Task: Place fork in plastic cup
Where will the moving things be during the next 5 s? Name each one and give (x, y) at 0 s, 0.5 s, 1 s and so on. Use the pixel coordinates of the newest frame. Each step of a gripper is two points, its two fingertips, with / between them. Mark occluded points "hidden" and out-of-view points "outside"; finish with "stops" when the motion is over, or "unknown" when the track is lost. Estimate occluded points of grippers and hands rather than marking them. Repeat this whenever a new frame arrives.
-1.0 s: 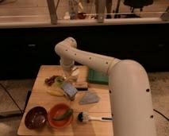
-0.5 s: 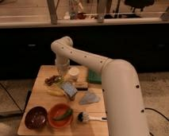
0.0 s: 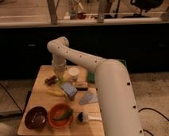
metal fork: (62, 75) (62, 76) (62, 76) (63, 76) (64, 75) (67, 75) (72, 74) stops
green plastic cup: (59, 81) (59, 82) (59, 82) (59, 82) (59, 81) (61, 81) (59, 83) (58, 85) (59, 86) (58, 85) (59, 85)
white paper cup: (74, 74) (74, 74) (74, 74) (74, 74) (74, 74) (75, 73) (81, 73) stops
robot's right gripper: (59, 78)/(58, 78) (58, 80)/(58, 79) (61, 81)/(55, 79) (65, 83)/(51, 77) stops

